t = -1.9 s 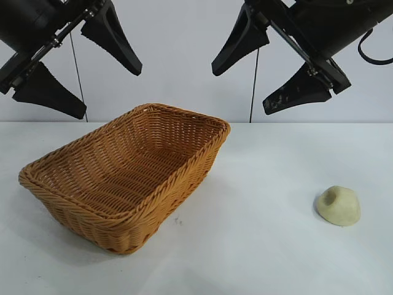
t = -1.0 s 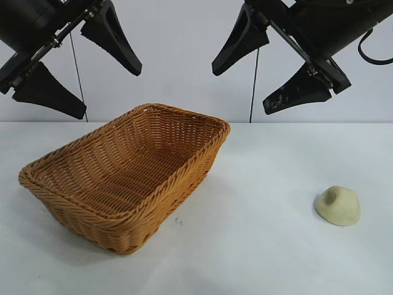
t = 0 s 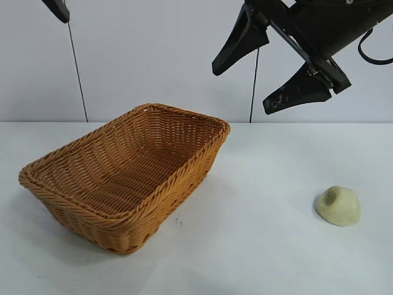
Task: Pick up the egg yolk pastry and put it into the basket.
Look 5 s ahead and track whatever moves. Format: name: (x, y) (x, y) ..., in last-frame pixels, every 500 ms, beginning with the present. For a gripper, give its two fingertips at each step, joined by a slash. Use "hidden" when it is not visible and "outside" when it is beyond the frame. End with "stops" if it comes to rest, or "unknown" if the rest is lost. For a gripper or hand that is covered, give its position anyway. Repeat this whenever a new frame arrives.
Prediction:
brown wicker basket: (125, 176) (125, 176) (125, 176) (125, 176) (125, 177) (125, 178) (139, 176) (160, 171) (167, 180) (168, 185) (168, 185)
robot's left gripper: outside/(51, 25) outside/(28, 98) outside/(44, 129) (18, 222)/(65, 187) (28, 240)/(72, 205) (47, 225)/(57, 216) (50, 188)/(60, 182) (68, 165)/(78, 162) (79, 171)/(87, 169) (83, 179)/(92, 177) (66, 186)/(106, 176)

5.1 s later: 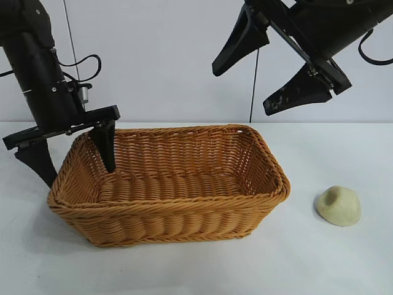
robot's left gripper: (64, 186)/(104, 177) (38, 115)/(81, 109) outside/(27, 105) outside outside outside stops
robot's right gripper: (227, 85)/(259, 110) (227, 86)/(259, 111) (227, 86)/(258, 111) (227, 86)/(258, 111) (227, 86)/(258, 112) (226, 87)/(258, 112) (226, 87)/(258, 112) (266, 102)/(302, 114) (346, 117)/(387, 124) (328, 201)/(367, 208) (338, 219)/(352, 221)

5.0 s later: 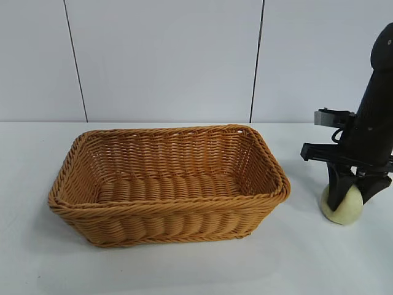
pale yellow egg yolk pastry: (341, 203) (351, 125) (297, 110) (200, 126) (178, 172) (180, 192) stops
robot's right gripper: (339, 218)/(351, 220) (346, 136)/(357, 138) (291, 120)/(301, 121) (186, 130)/(197, 131) (169, 179)/(185, 181) (183, 133)/(220, 129) (244, 98)/(279, 95) (349, 92)/(387, 92) (380, 131)/outside outside outside

